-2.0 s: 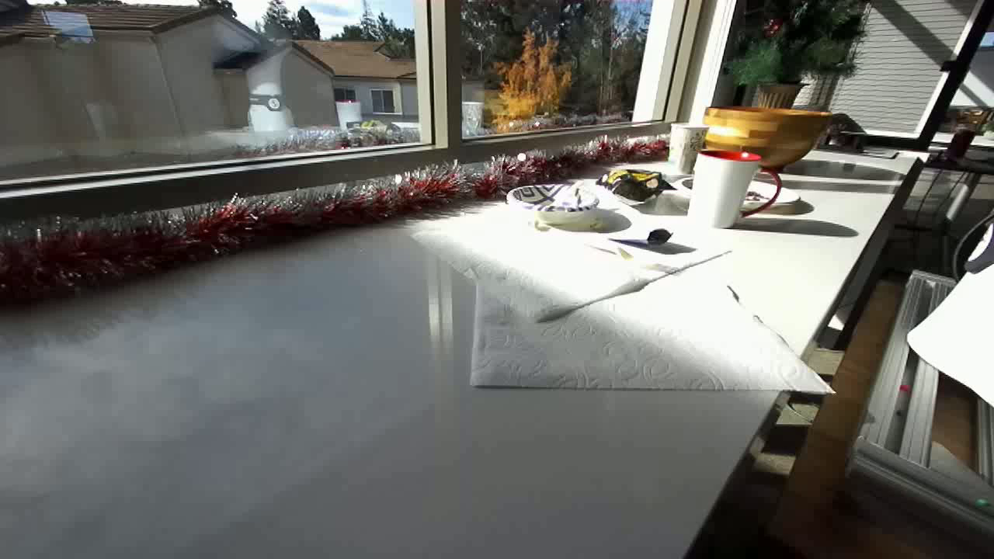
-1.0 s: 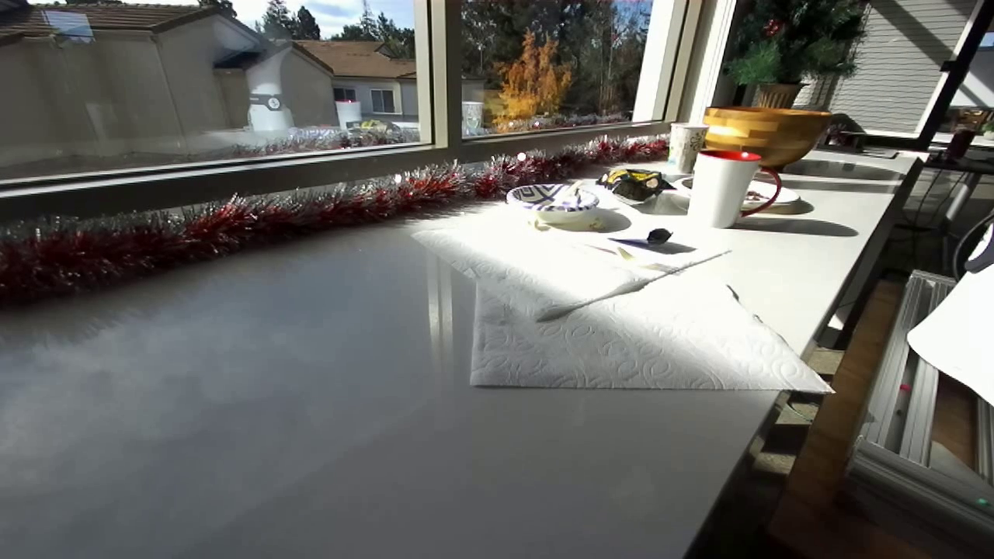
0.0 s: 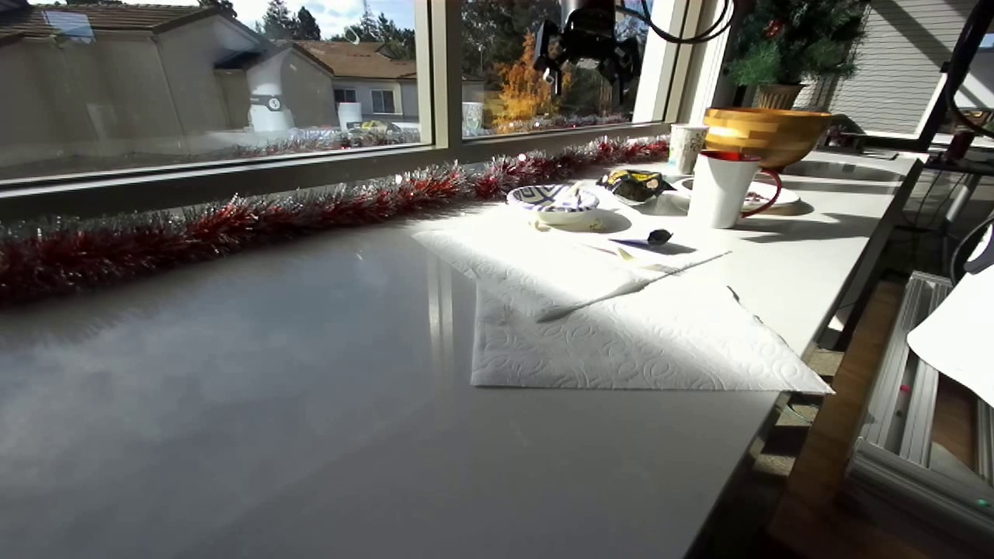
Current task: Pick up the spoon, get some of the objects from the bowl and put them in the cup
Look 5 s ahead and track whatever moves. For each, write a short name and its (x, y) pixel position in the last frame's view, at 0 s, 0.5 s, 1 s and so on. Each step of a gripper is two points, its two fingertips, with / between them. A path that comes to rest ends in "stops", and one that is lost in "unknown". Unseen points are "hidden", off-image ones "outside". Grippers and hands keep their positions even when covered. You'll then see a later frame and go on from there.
cream plastic spoon: (568, 199) (568, 199) (568, 199) (568, 199) (565, 199) (561, 200) (549, 197) (547, 194) (547, 196) (547, 197) (555, 192)
gripper: (619, 108)/(562, 101) (593, 122)/(537, 111) (600, 174)/(548, 161) (588, 189)/(557, 181) (572, 199)/(568, 198) (575, 200)/(561, 196) (583, 199)/(552, 190) (575, 190)/(546, 180) (557, 187)/(538, 181) (560, 202)/(542, 197) (559, 200)/(552, 198)

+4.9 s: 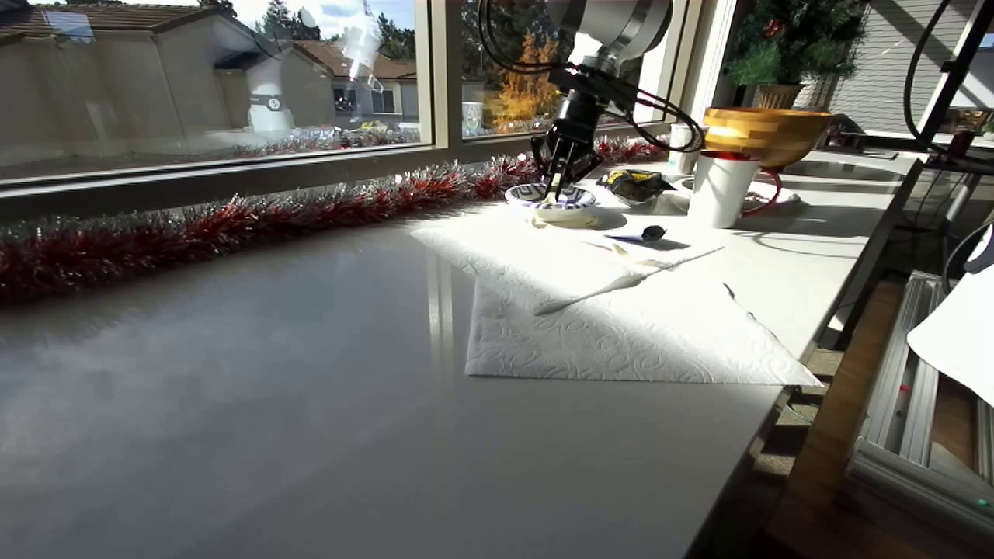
cream plastic spoon: (548, 197) (599, 159) (671, 163) (698, 168) (716, 170) (735, 175) (744, 178) (745, 179) (744, 180) (741, 179) (732, 181)
gripper: (556, 202)/(549, 200) (607, 165)/(600, 163) (689, 166)/(682, 165) (711, 168)/(705, 167) (720, 171)/(714, 170) (748, 175)/(743, 173) (757, 180)/(753, 178) (761, 178)/(757, 176) (759, 177)/(754, 175) (751, 175)/(746, 173) (744, 175)/(739, 174)

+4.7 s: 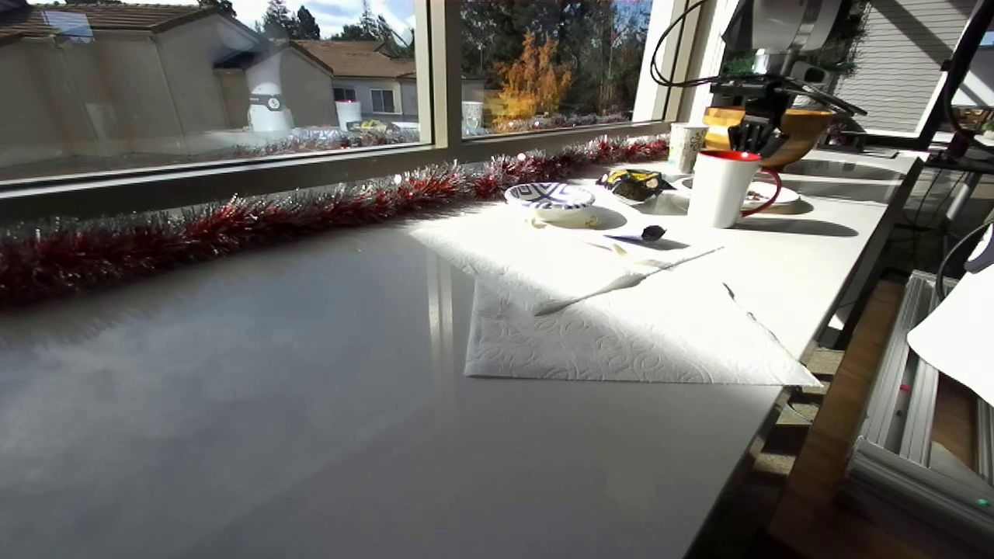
cream plastic spoon: (735, 182) (729, 181) (723, 180) (716, 177) (715, 176) (726, 175) (735, 173) (735, 176) (733, 181) stops
gripper: (747, 175)/(742, 174) (741, 175)/(736, 174) (733, 175)/(728, 174) (726, 176)/(721, 175) (722, 178)/(717, 176) (734, 173)/(729, 171) (748, 168)/(743, 167) (748, 172)/(743, 171) (745, 175)/(740, 174) (739, 175)/(733, 173) (734, 177)/(728, 175)

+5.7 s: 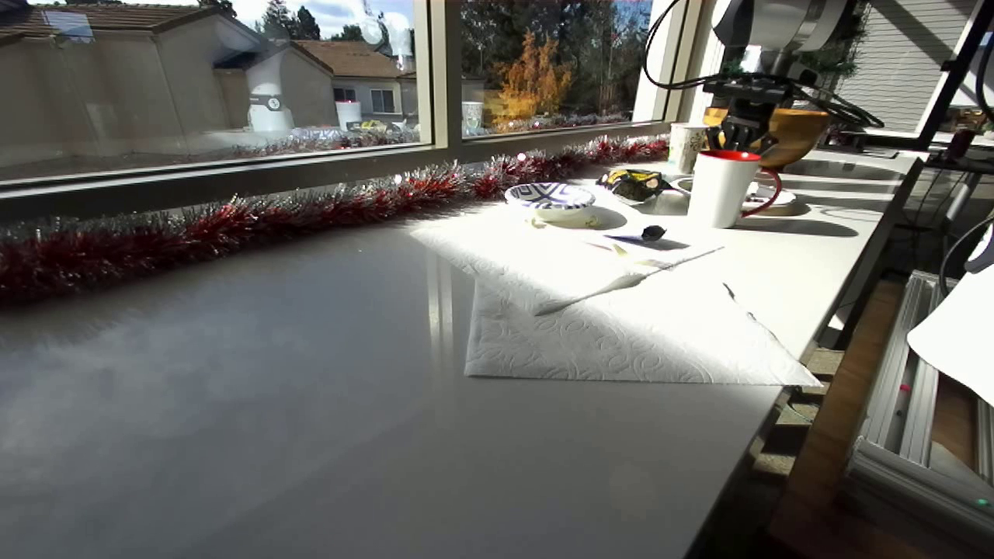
cream plastic spoon: (722, 182) (720, 183) (720, 184) (724, 184) (735, 182) (734, 165) (716, 148) (706, 138) (701, 126) stops
gripper: (727, 180)/(721, 179) (719, 184)/(713, 182) (720, 190)/(713, 189) (723, 195)/(716, 193) (735, 193)/(728, 192) (742, 167)/(735, 167) (725, 143)/(720, 143) (716, 139)/(714, 139) (711, 124)/(710, 124) stops

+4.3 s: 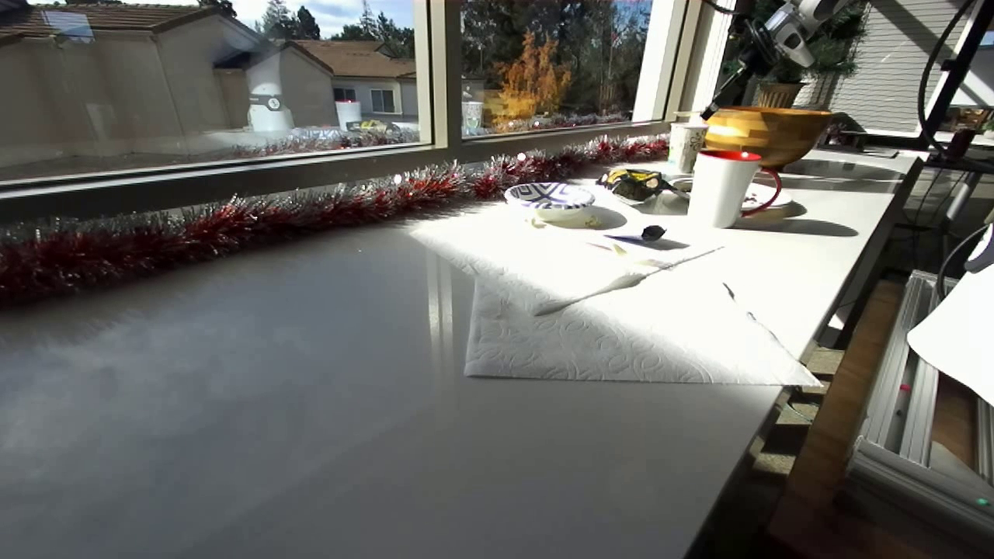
cream plastic spoon: (697, 116) (702, 119) (707, 121) (709, 124) (713, 121) (720, 118) (720, 115) (714, 111) (713, 107) (713, 102) (714, 92)
gripper: (705, 119)/(705, 119) (706, 119)/(706, 118) (714, 121)/(714, 120) (716, 124)/(716, 122) (721, 121)/(720, 118) (725, 116)/(724, 114) (726, 112)/(725, 109) (718, 108)/(717, 104) (720, 105)/(718, 101) (723, 95)/(722, 91) (720, 90)/(718, 86)

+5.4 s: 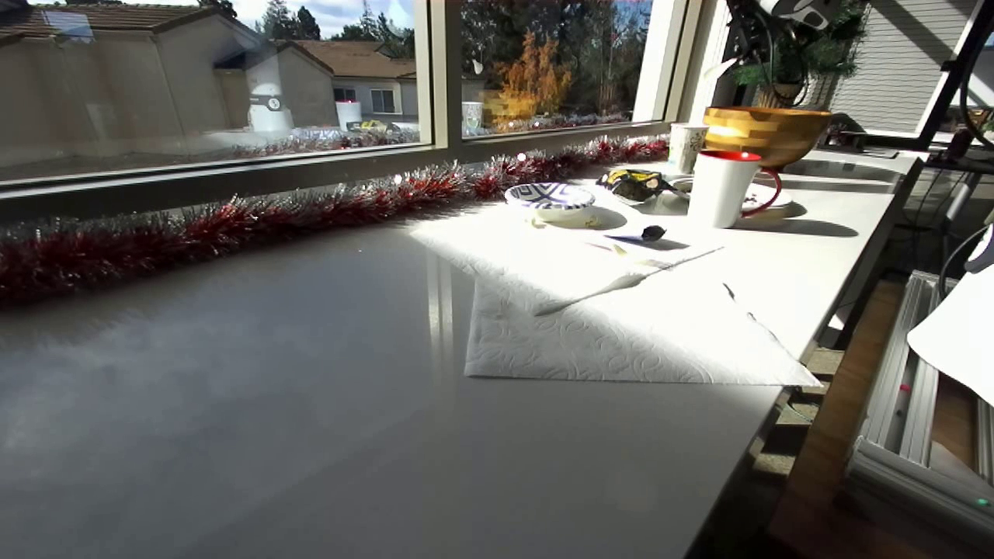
cream plastic spoon: (721, 68) (702, 38) (696, 39) (692, 45) (683, 76) (662, 114) (653, 154) (650, 176) stops
gripper: (735, 65)/(733, 61) (718, 35)/(715, 30) (708, 38)/(704, 33) (704, 46)/(701, 42) (696, 79)/(691, 76) (667, 120)/(663, 117) (660, 164)/(656, 161) (661, 176)/(658, 174) (666, 170)/(657, 162) (725, 108)/(694, 90) (775, 38)/(731, 19)

